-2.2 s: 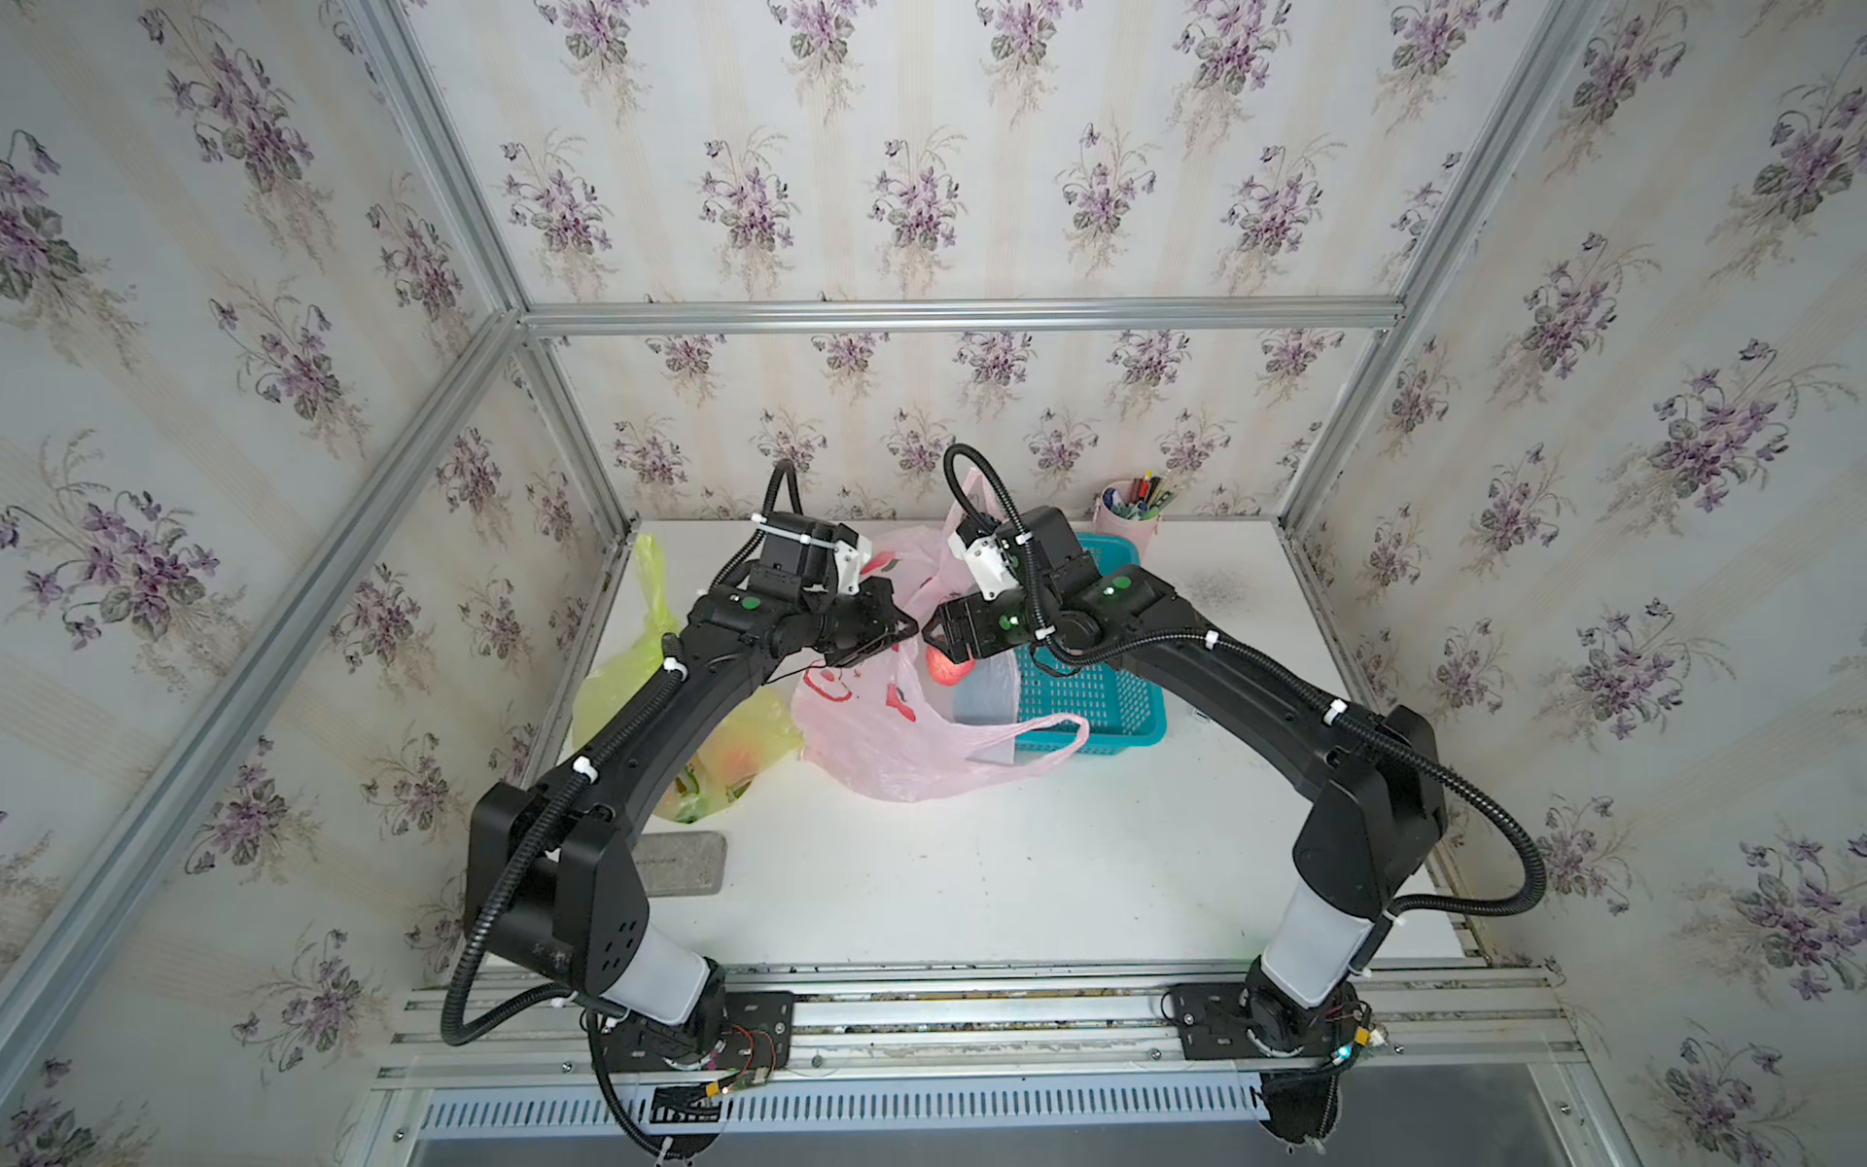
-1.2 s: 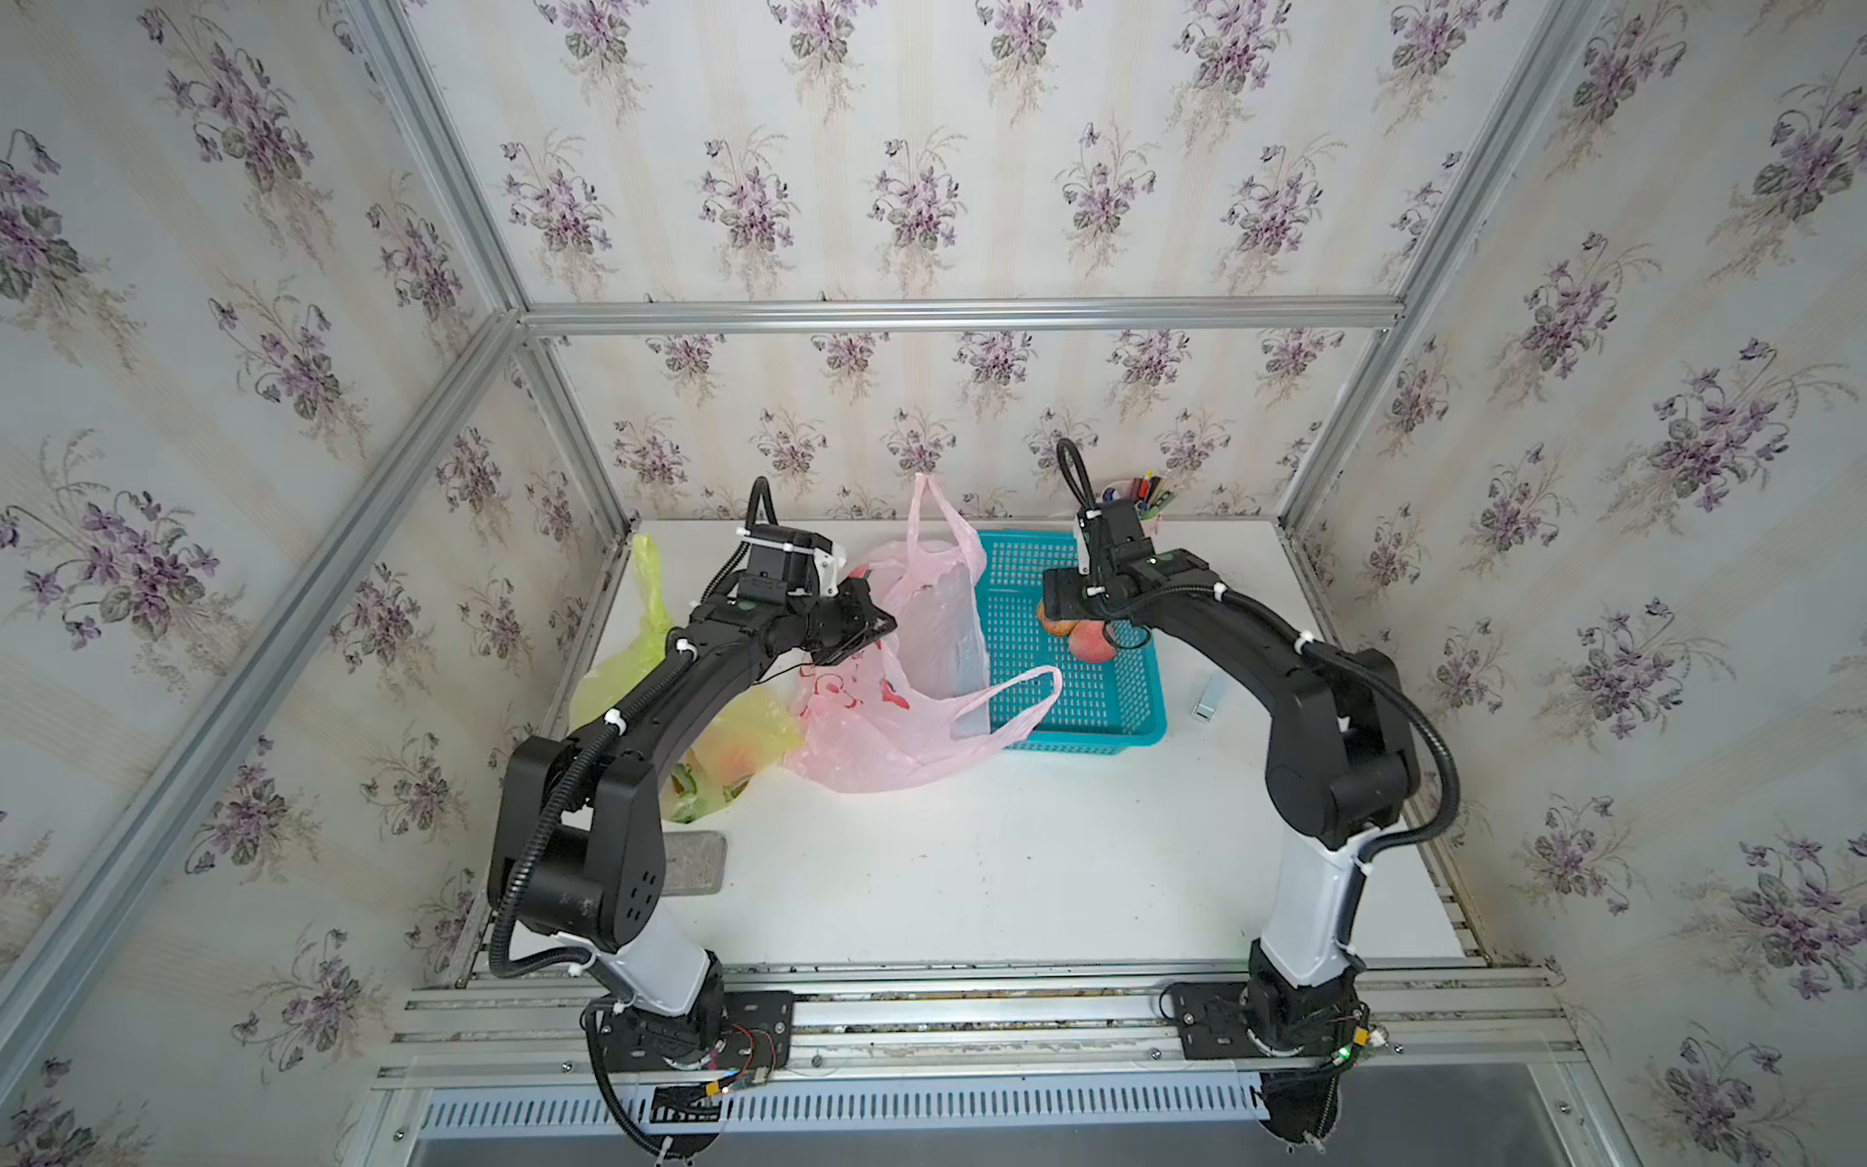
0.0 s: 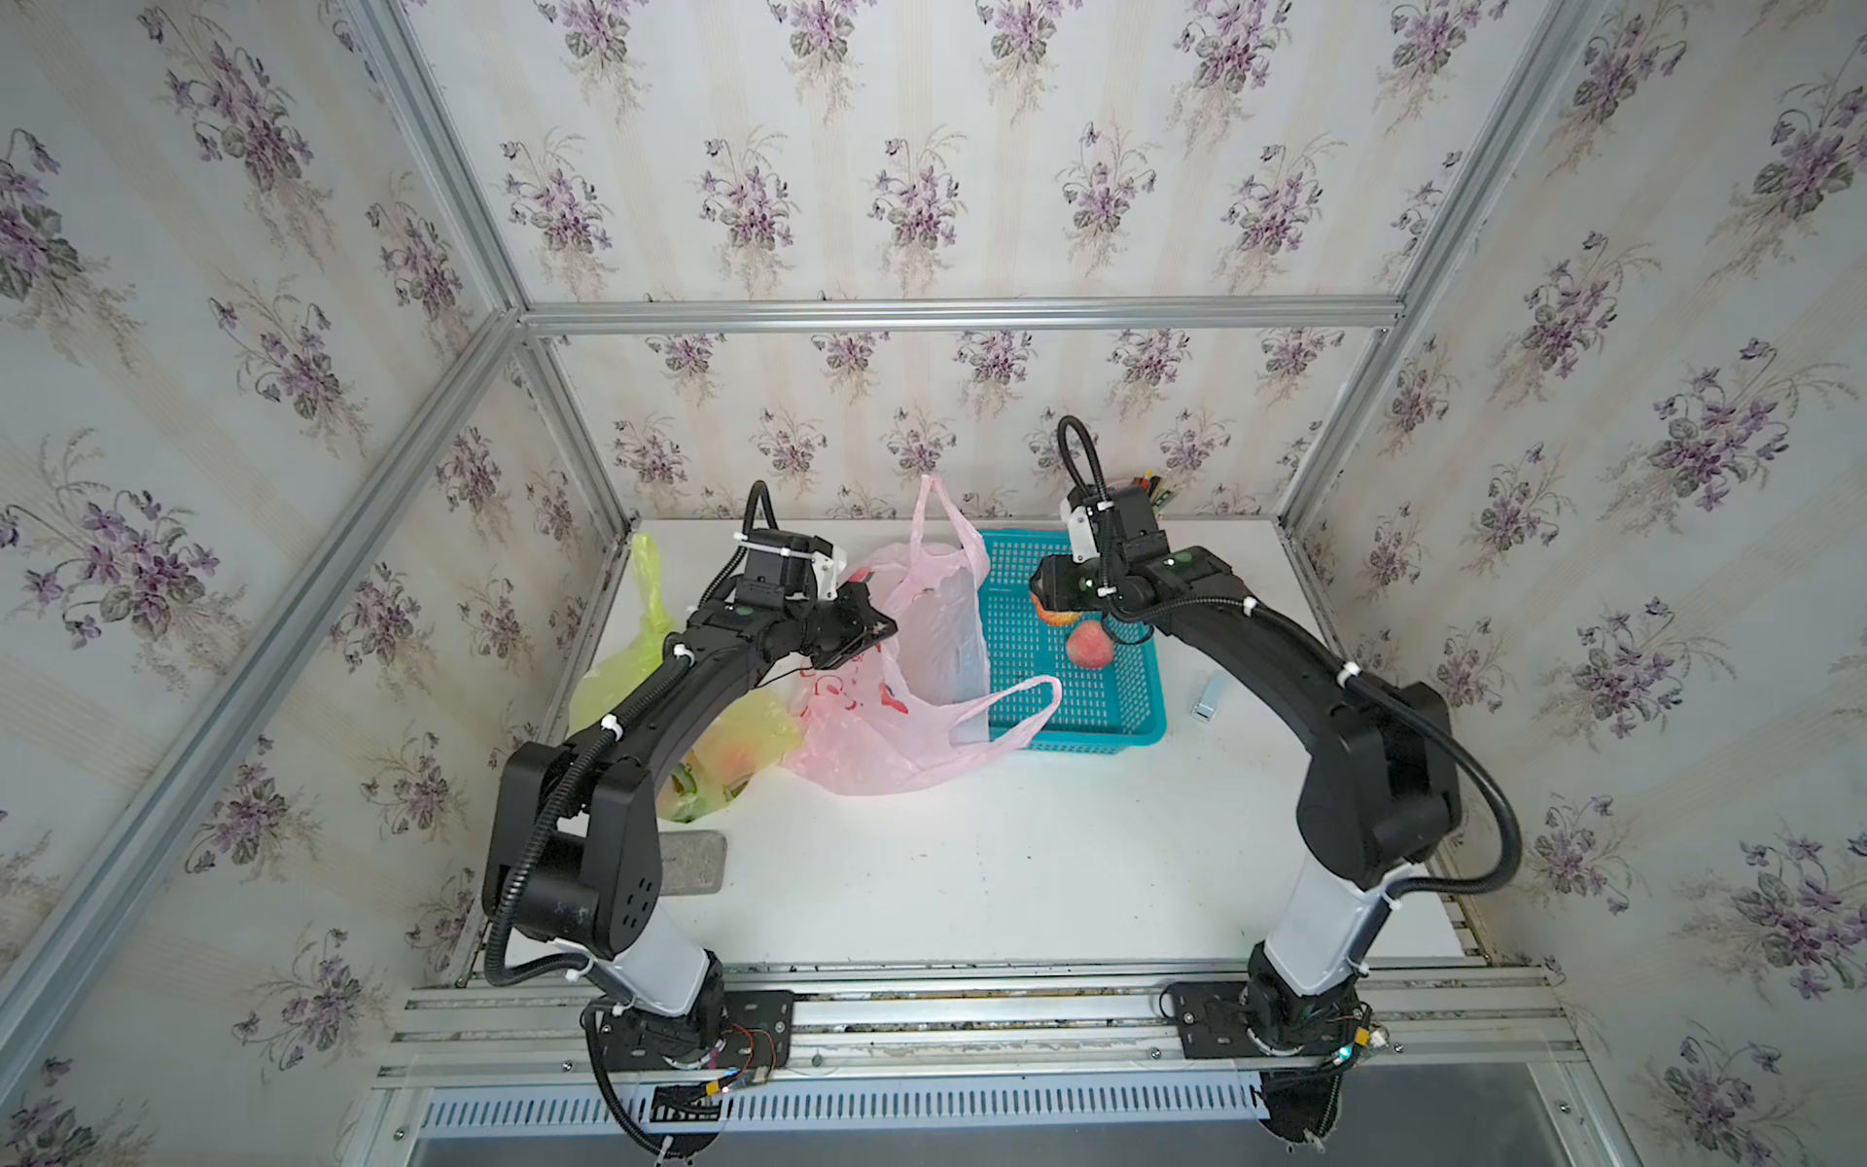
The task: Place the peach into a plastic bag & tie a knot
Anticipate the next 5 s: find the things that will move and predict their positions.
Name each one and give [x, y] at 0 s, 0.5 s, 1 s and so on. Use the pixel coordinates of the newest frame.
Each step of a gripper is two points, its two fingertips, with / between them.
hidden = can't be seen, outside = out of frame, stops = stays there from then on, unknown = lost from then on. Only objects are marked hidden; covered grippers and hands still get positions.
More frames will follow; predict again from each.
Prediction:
pink-red peach: [1088, 645] [1088, 646] [1088, 647] [1082, 644] [1053, 624] [996, 640] [936, 680] hidden hidden hidden hidden
robot's left gripper: [895, 628]/[895, 628] [895, 626]/[896, 625] [895, 625]/[896, 624] [900, 627]/[900, 626] [900, 627]/[901, 626] [899, 626]/[900, 626] [899, 626]/[900, 626] [899, 628]/[900, 627] [898, 633]/[900, 631] [891, 620]/[937, 621] [893, 639]/[949, 675]
robot's right gripper: [1034, 585]/[1069, 583] [910, 603]/[959, 591] [1052, 605]/[1106, 602] [1061, 645]/[1116, 639] [1064, 622]/[1098, 619] [943, 626]/[975, 617] [952, 639]/[1004, 622] [1030, 720]/[1081, 707] [1035, 709]/[1067, 703] [1000, 650]/[1003, 650] [927, 622]/[929, 621]

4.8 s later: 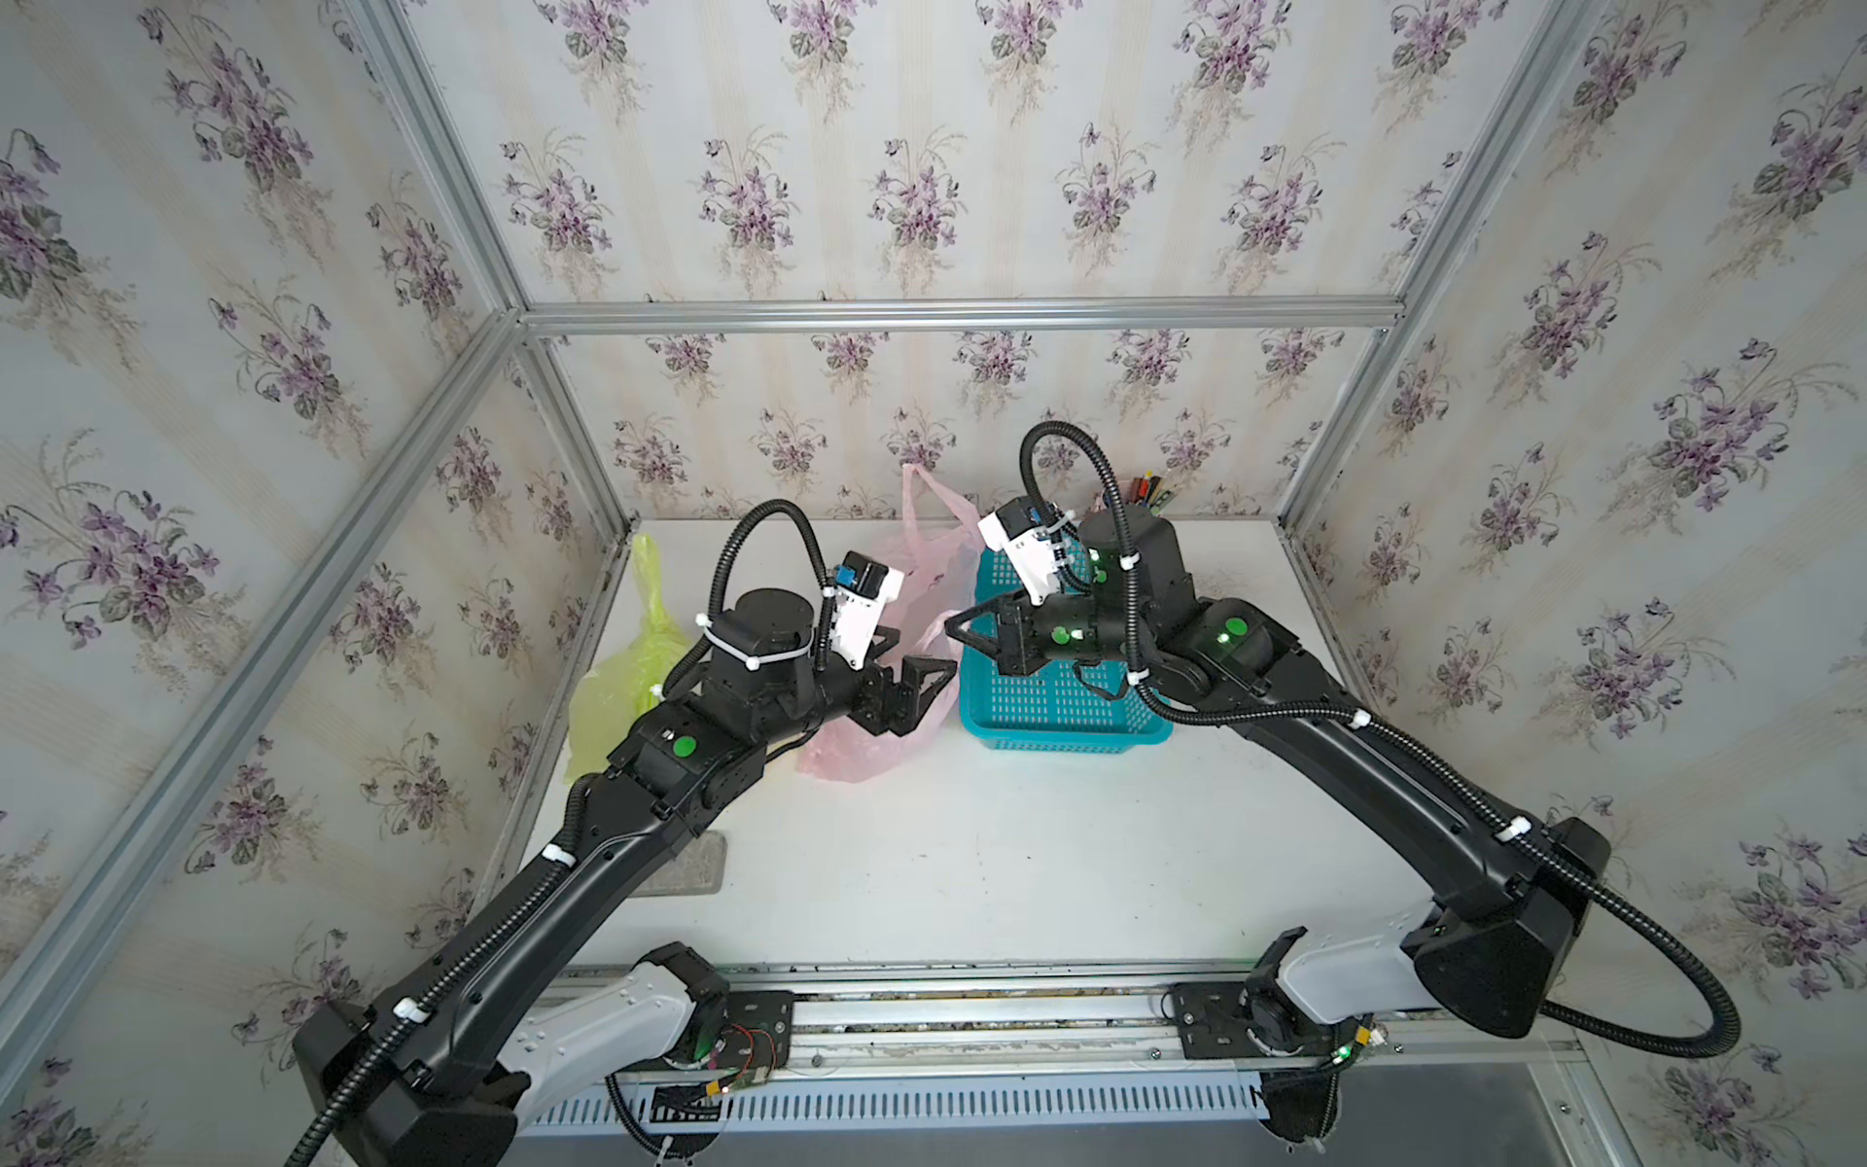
pink plastic bag: [893, 648] [893, 648] [896, 648] [906, 654] [910, 655] [910, 654] [891, 654] [903, 693] [961, 729] [999, 748] [988, 778]
robot's left gripper: [901, 636]/[953, 668] [894, 630]/[936, 652] [905, 651]/[908, 652] [906, 683]/[909, 685] [912, 689]/[914, 690] [913, 692]/[915, 693] [890, 686]/[891, 687] [761, 592]/[769, 594] [785, 585]/[792, 589] [863, 624]/[867, 627] [920, 627]/[921, 629]
robot's right gripper: [949, 626]/[950, 626] [913, 626]/[915, 626] [917, 540]/[961, 530] [951, 489]/[1007, 483] [957, 496]/[996, 495] [947, 491]/[970, 492] [956, 473]/[957, 474] [1051, 484]/[1052, 484] [1113, 539]/[1113, 539] [1147, 556]/[1147, 556] [1081, 605]/[1096, 607]

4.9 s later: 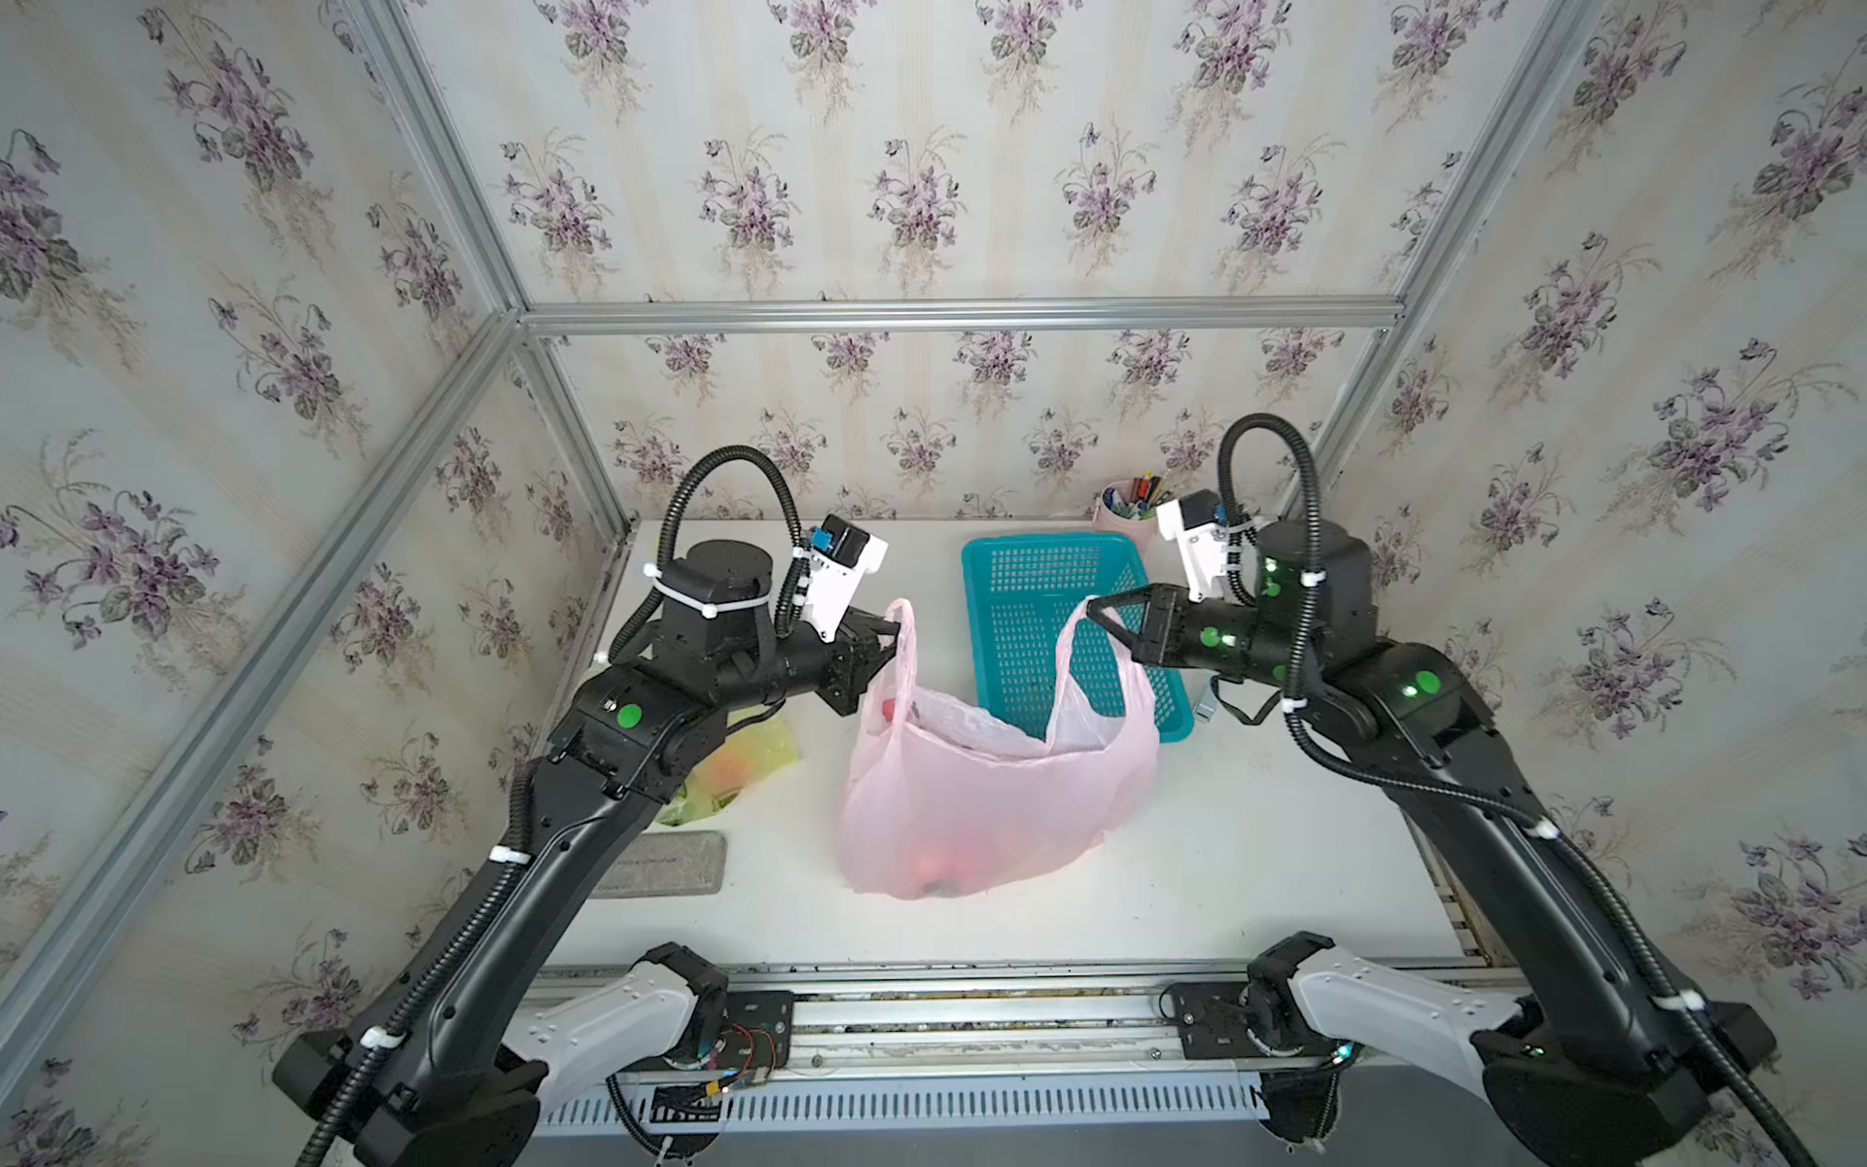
robot's left gripper: [910, 632]/[912, 633] [933, 622]/[934, 624] [930, 624]/[933, 627] [914, 617]/[947, 643] [877, 628]/[919, 661] [911, 623]/[940, 644] [934, 630]/[941, 634] [942, 626]/[943, 627] [945, 621]/[947, 621] [952, 622]/[953, 623] [976, 661]/[977, 662]
robot's right gripper: [1091, 607]/[1092, 607] [1035, 545]/[1064, 537] [911, 586]/[931, 575] [908, 592]/[909, 591] [899, 581]/[900, 580] [900, 576]/[902, 576] [925, 553]/[926, 553] [1068, 531]/[1106, 529] [1100, 622]/[1145, 619] [1111, 629]/[1114, 628] [958, 598]/[959, 597]

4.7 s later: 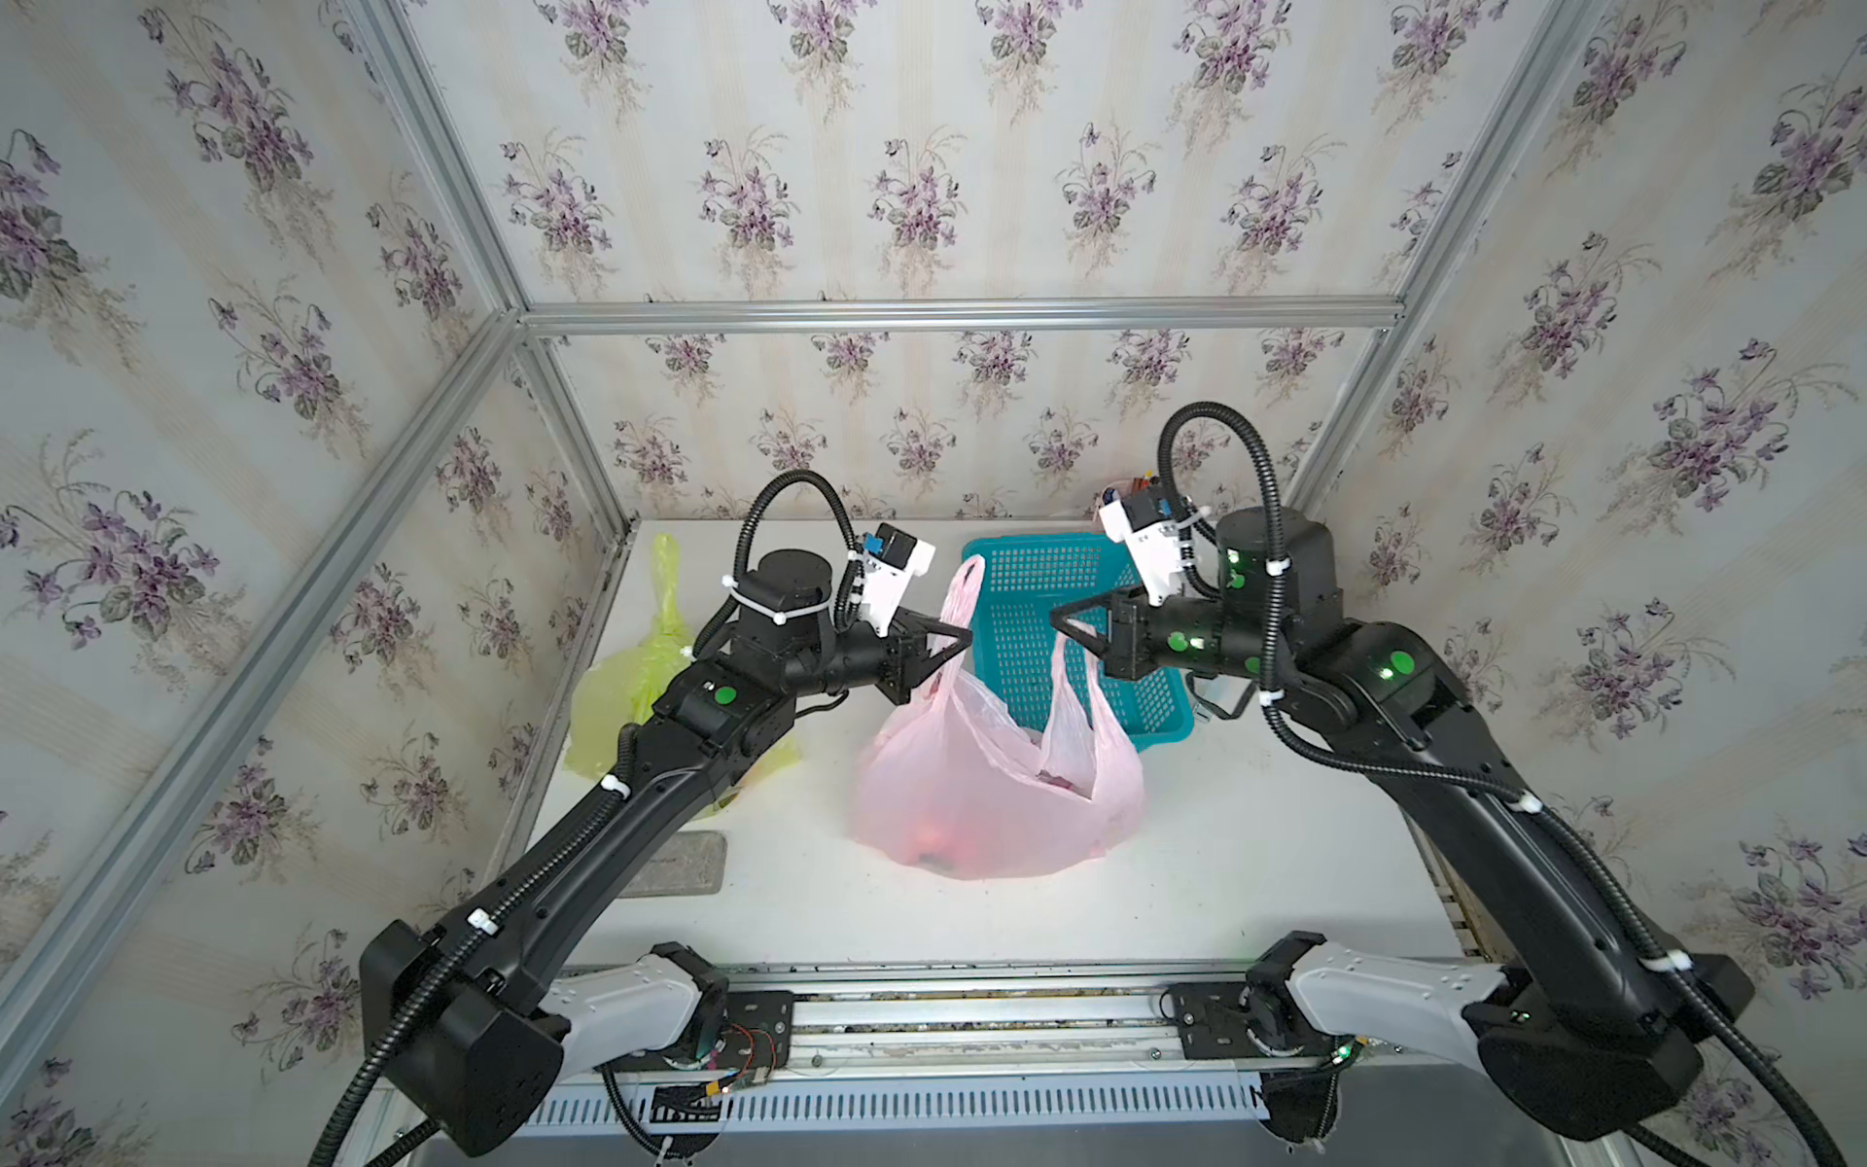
robot's left gripper: [969, 637]/[970, 637] [977, 662]/[978, 663] [972, 654]/[988, 673] [978, 667]/[995, 690] [992, 662]/[999, 670] [995, 655]/[995, 656] [995, 651]/[996, 652] [995, 655]/[996, 656] [988, 659]/[989, 660] stops
robot's right gripper: [1051, 617]/[1053, 616] [941, 588]/[942, 588] [940, 610]/[941, 610] [942, 618]/[942, 618] [934, 610]/[935, 610] [962, 594]/[990, 581] [1005, 594]/[1034, 589] [1009, 593]/[1010, 593] [1011, 582]/[1012, 582] [968, 696]/[968, 695] [974, 696]/[976, 695]

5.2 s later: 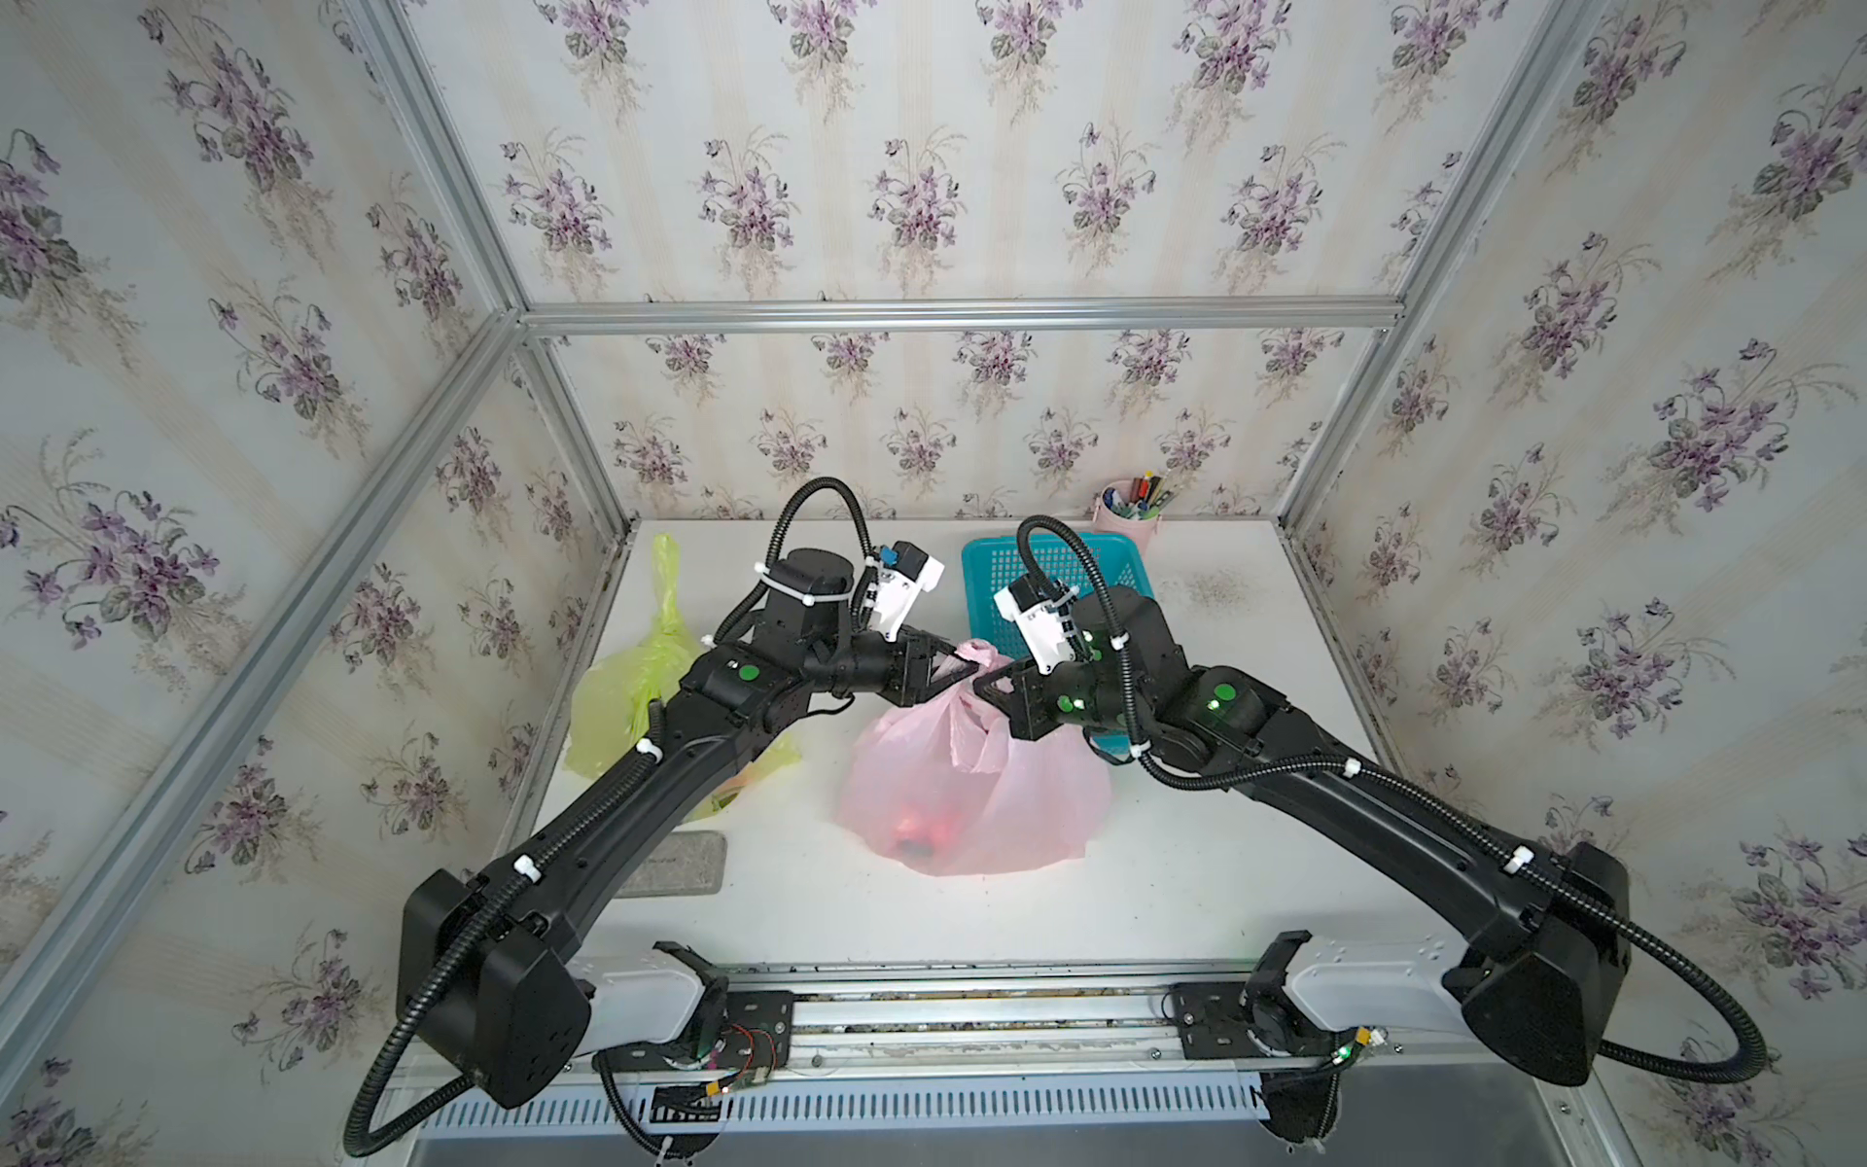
robot's left gripper: [965, 660]/[977, 665] [965, 654]/[985, 662] [983, 667]/[990, 670] [984, 667]/[985, 667] [990, 670]/[990, 671] [991, 672]/[992, 673] [956, 674]/[984, 691] [951, 710]/[976, 726] [956, 709]/[958, 711] [954, 713]/[956, 714] [967, 719]/[970, 721]
robot's right gripper: [977, 686]/[979, 685] [967, 699]/[969, 698] [967, 701]/[969, 701] [1008, 663]/[1044, 638] [973, 692]/[1002, 662] [964, 699]/[979, 683] [979, 691]/[981, 690] [980, 690]/[981, 689] [981, 696]/[988, 689] [993, 687]/[996, 685] [969, 659]/[971, 658]

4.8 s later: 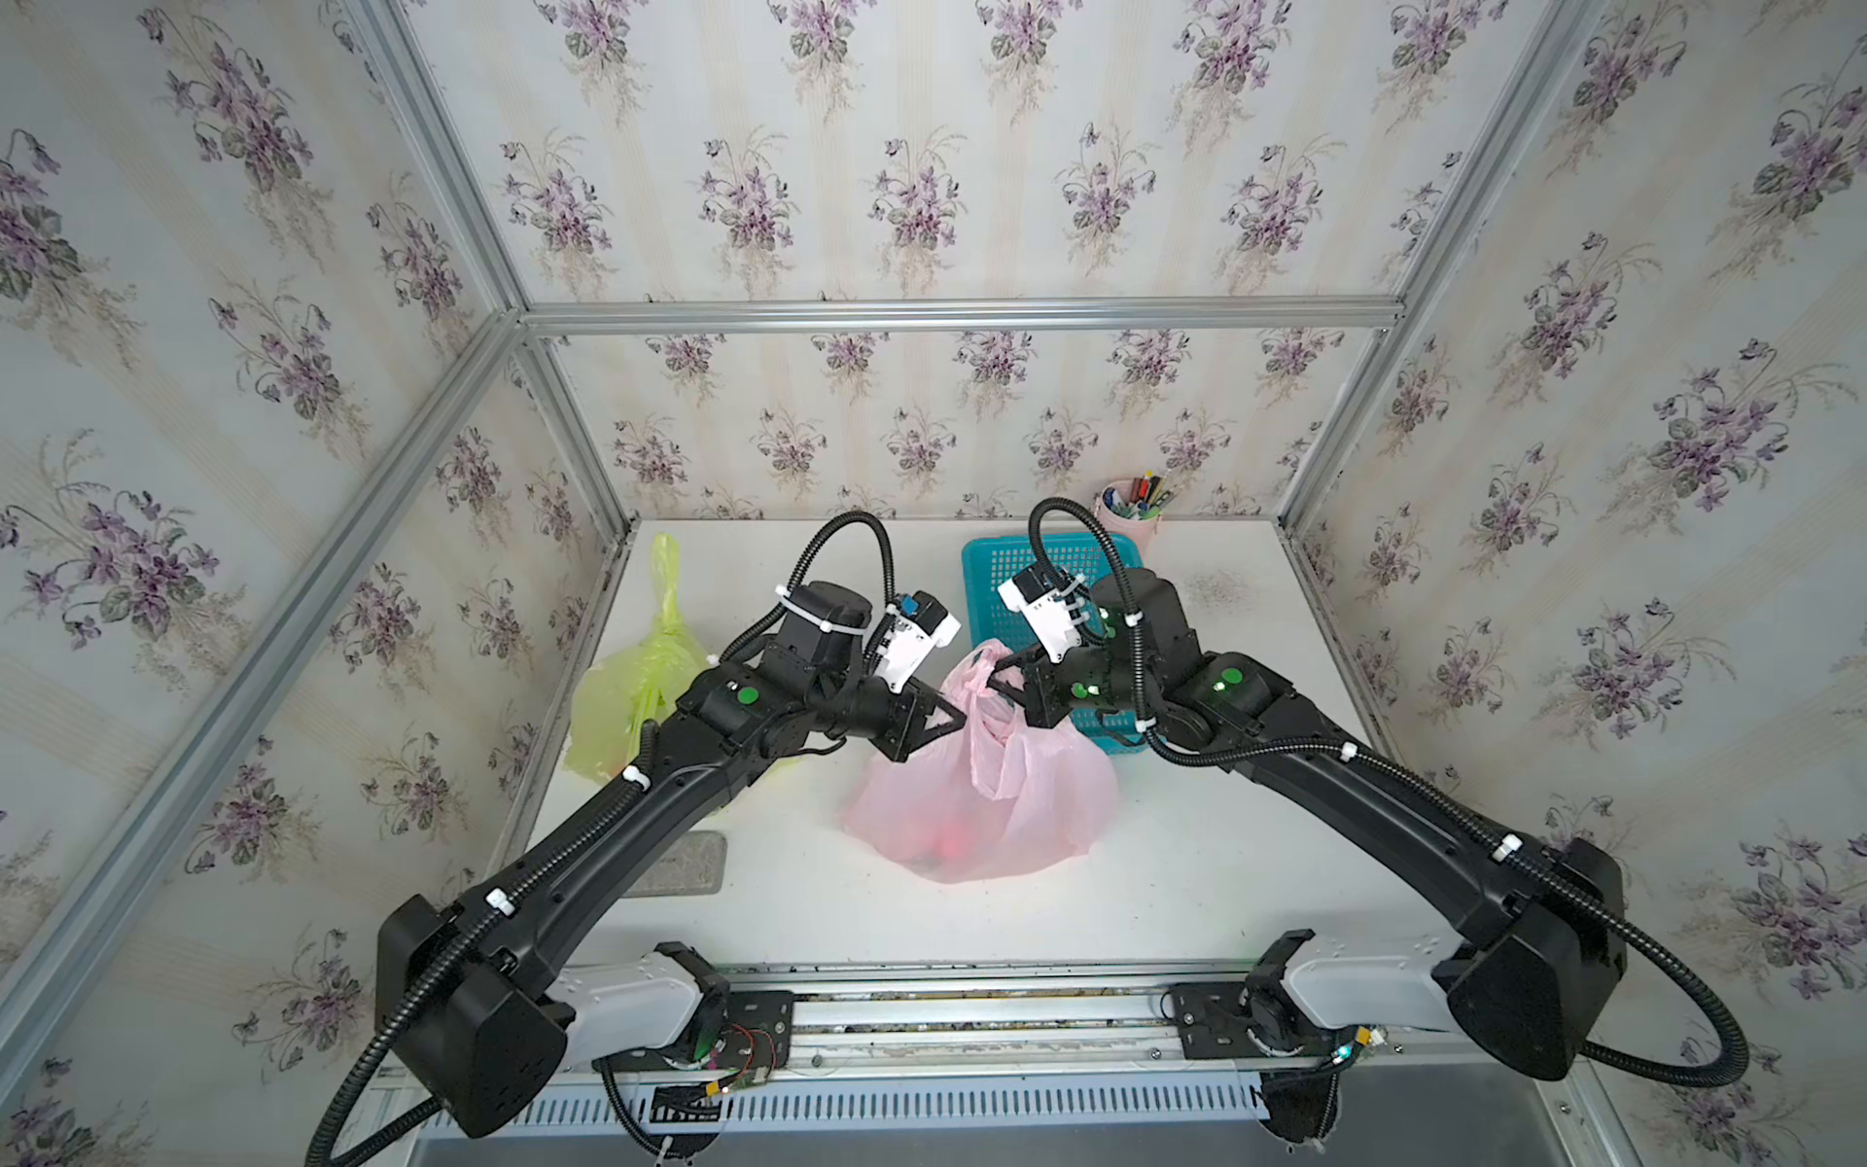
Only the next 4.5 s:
pink plastic bag: [977, 773] [966, 753] [925, 735] [917, 725] [917, 730] [913, 726] [913, 731] [924, 748] stops
robot's left gripper: [962, 720]/[964, 722] [963, 706]/[981, 720] [888, 680]/[919, 711] [861, 638]/[879, 651] [878, 609]/[892, 623] [894, 621]/[902, 630] [898, 631]/[900, 634] [902, 644]/[903, 645] stops
robot's right gripper: [982, 676]/[984, 675] [945, 646]/[946, 645] [928, 608]/[927, 606] [914, 611]/[914, 610] [900, 617]/[899, 615] [893, 618]/[892, 617] [893, 625]/[893, 624] [914, 657]/[914, 649] [932, 673]/[943, 658] [946, 676]/[969, 655]

